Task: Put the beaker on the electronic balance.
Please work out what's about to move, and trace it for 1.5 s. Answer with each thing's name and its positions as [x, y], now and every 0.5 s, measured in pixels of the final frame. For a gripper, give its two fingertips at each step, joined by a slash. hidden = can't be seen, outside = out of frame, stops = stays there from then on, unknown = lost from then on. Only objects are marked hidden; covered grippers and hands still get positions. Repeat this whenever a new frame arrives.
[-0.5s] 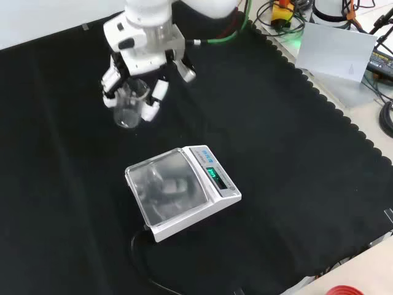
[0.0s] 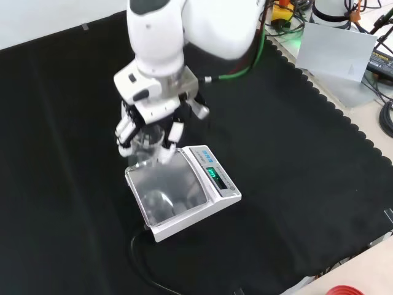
clear glass beaker: [145, 147] [170, 191] [173, 184] [167, 179]
white robot gripper: [126, 152]/[163, 160] [152, 200]/[189, 202] [154, 191]/[190, 193] [149, 184]/[185, 187]

